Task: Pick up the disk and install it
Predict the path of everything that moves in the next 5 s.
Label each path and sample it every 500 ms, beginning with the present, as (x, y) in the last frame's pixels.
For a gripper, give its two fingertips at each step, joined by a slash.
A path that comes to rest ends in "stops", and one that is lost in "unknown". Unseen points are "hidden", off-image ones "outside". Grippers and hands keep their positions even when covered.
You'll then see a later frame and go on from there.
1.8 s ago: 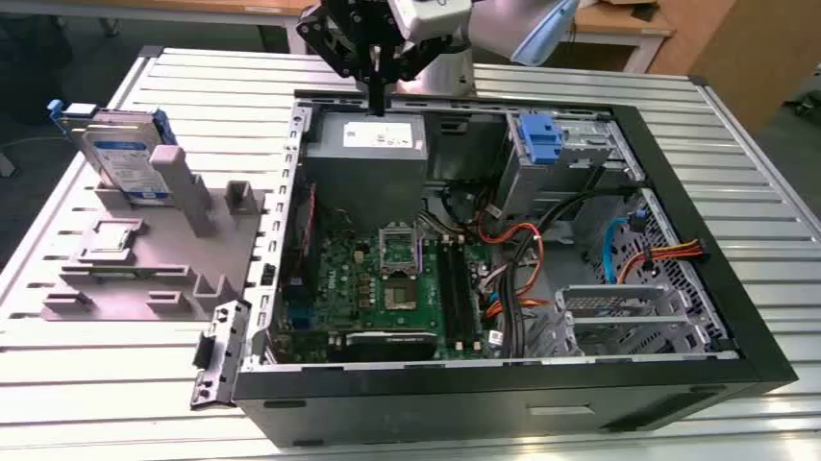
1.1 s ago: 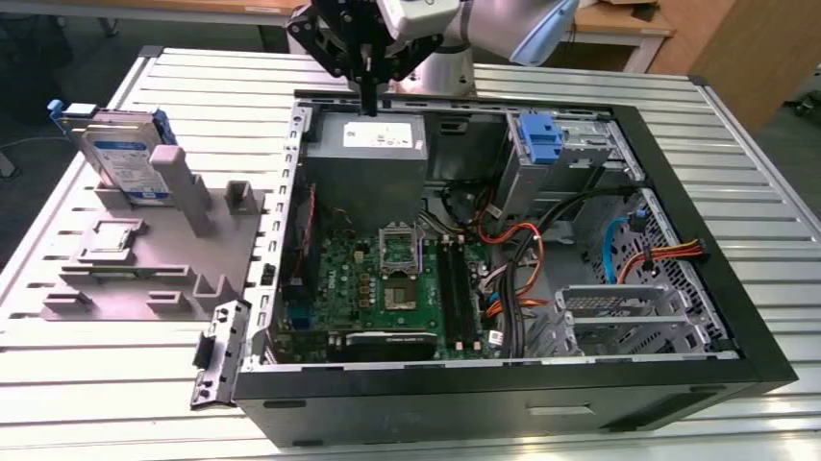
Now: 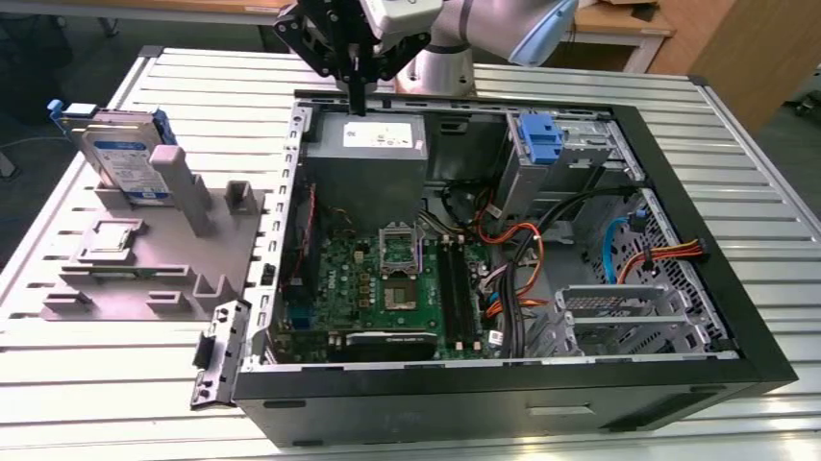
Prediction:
gripper: (362, 111)/(361, 110) (361, 111)/(361, 111) (357, 110)/(357, 110) (351, 110)/(351, 110) (345, 110)/(345, 110) (336, 110)/(336, 110) (332, 110)/(332, 110) stops

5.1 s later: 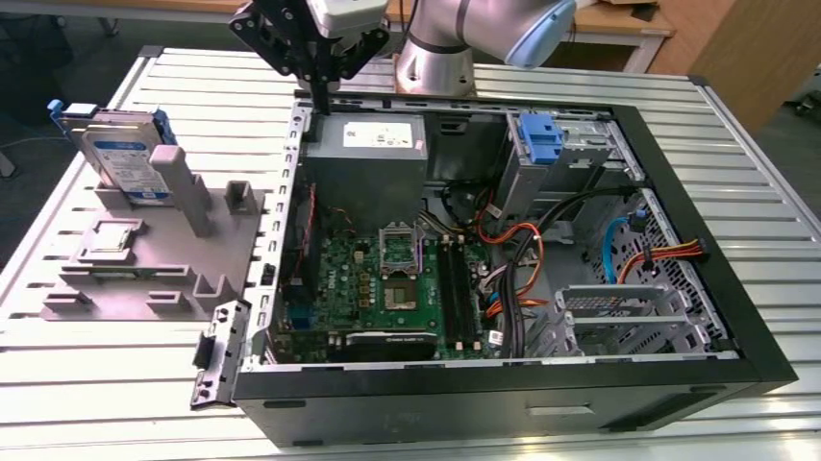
gripper: (327, 110)/(327, 110) (326, 110)/(326, 110) (321, 109)/(321, 109) (319, 109)/(319, 109) (318, 108)/(318, 108) (316, 108)/(316, 108) (316, 108)/(315, 108) (315, 108)/(315, 108) (310, 108)/(310, 108) (304, 108)/(303, 108) (302, 108)/(302, 108)

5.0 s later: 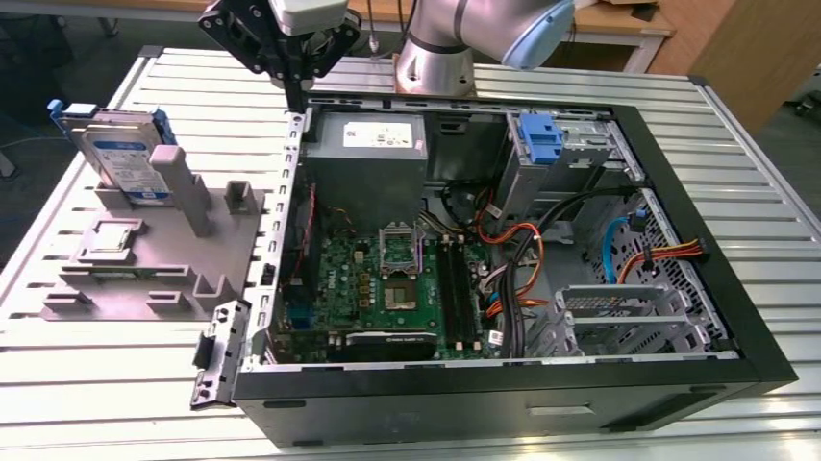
gripper: (302, 108)/(302, 108) (302, 108)/(302, 108) (301, 108)/(300, 108) (292, 108)/(292, 108) (283, 105)/(283, 105) (271, 102)/(271, 102) (251, 101)/(250, 101) (236, 100)/(236, 100) (233, 100)/(233, 100) stops

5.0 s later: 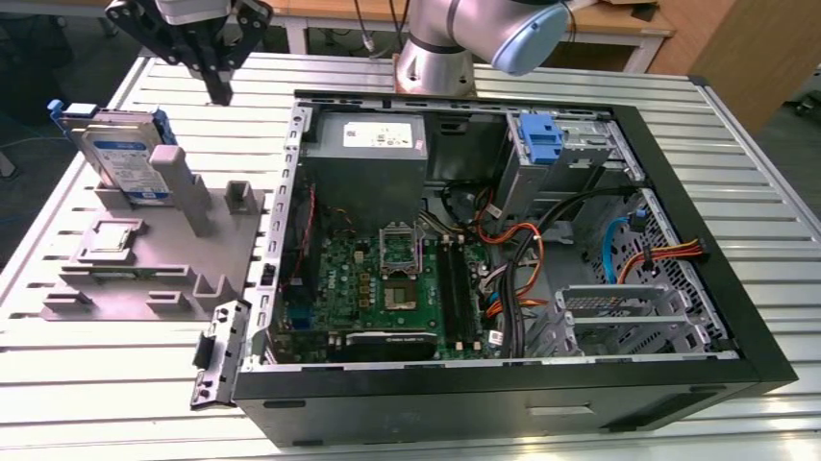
gripper: (227, 100)/(227, 100) (224, 100)/(224, 100) (223, 100)/(223, 100) (222, 100)/(221, 100) (221, 100)/(220, 100) (216, 100)/(215, 100) (207, 99)/(206, 99) (202, 96)/(202, 96) (197, 92)/(197, 92) (182, 90)/(182, 90) (166, 90)/(166, 90)

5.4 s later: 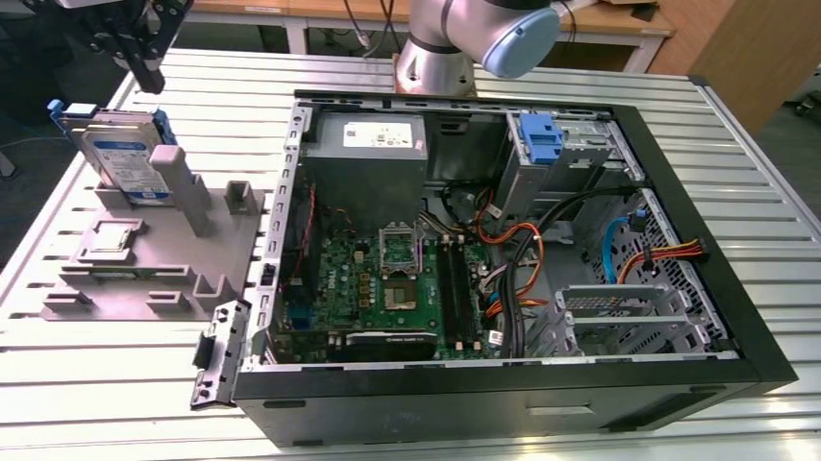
gripper: (160, 89)/(159, 89) (152, 89)/(152, 89) (145, 89)/(145, 89) (140, 89)/(140, 89) (140, 89)/(140, 89) (139, 89)/(139, 89) (139, 89)/(139, 89) (137, 88)/(137, 88) (127, 86)/(127, 86) (106, 85)/(106, 85) (92, 84)/(92, 84)

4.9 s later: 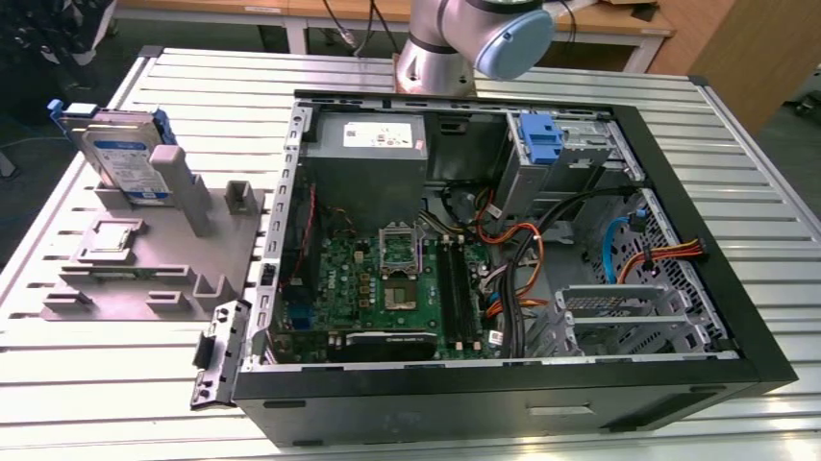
gripper: (94, 84)/(94, 84) (84, 84)/(84, 84) (78, 83)/(77, 83) (73, 81)/(73, 81) (66, 81)/(65, 81) stops

